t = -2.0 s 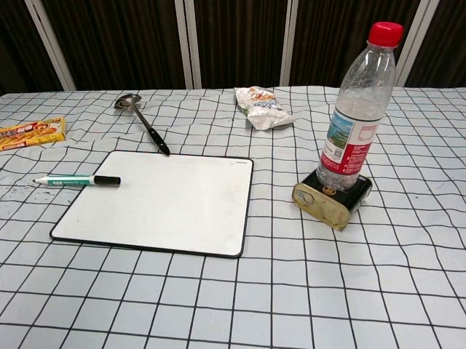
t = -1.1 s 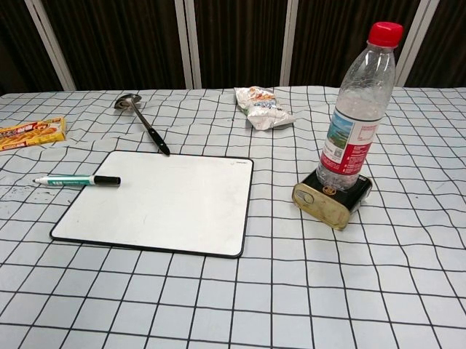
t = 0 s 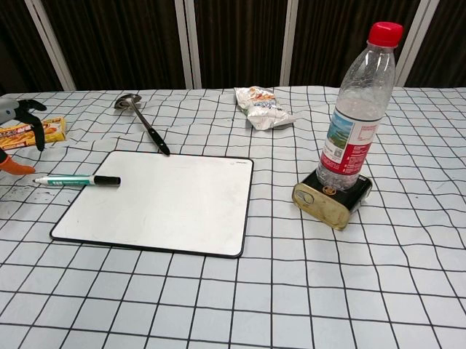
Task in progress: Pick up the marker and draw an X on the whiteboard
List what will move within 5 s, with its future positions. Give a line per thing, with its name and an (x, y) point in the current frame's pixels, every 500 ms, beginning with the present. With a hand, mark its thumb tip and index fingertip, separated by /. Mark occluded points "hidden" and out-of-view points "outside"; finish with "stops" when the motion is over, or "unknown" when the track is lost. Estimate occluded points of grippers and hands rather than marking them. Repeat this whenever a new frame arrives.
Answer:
green and white marker with black cap: (77, 180) (77, 180) (77, 180) (77, 180) (93, 160) (153, 142) (195, 157) (212, 165) (212, 169) (198, 168) (175, 148)
robot hand with orange thumb: (34, 170)/(41, 149) (64, 184)/(71, 168) (79, 186)/(85, 173) (84, 186)/(89, 174) (98, 166)/(100, 153) (157, 146)/(154, 134) (198, 161)/(196, 147) (215, 170)/(214, 155) (215, 174)/(214, 159) (201, 174)/(201, 159) (178, 154)/(178, 139)

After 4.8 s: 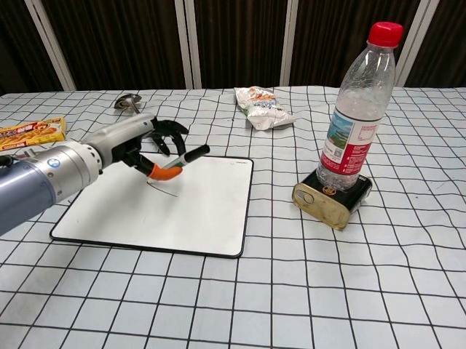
green and white marker with black cap: (179, 163) (170, 126) (190, 143) (197, 155) (177, 168) (160, 142) (181, 142) (198, 152) (203, 159) (210, 134) (199, 97)
robot hand with orange thumb: (181, 169)/(182, 155) (173, 130)/(171, 116) (194, 147)/(192, 133) (200, 159)/(198, 144) (181, 172)/(180, 157) (163, 146)/(161, 131) (185, 146)/(182, 132) (201, 156)/(199, 142) (207, 163)/(204, 148) (214, 137)/(212, 122) (203, 101)/(202, 84)

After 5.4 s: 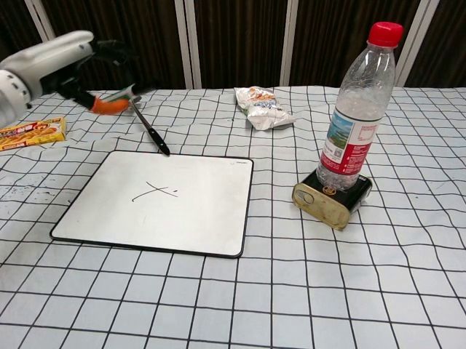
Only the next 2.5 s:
green and white marker with black cap: (122, 95) (45, 153) (25, 185) (25, 201) stops
robot hand with orange thumb: (127, 103)/(132, 85) (50, 162)/(57, 149) (16, 182)/(32, 158) (3, 188)/(28, 151) outside outside

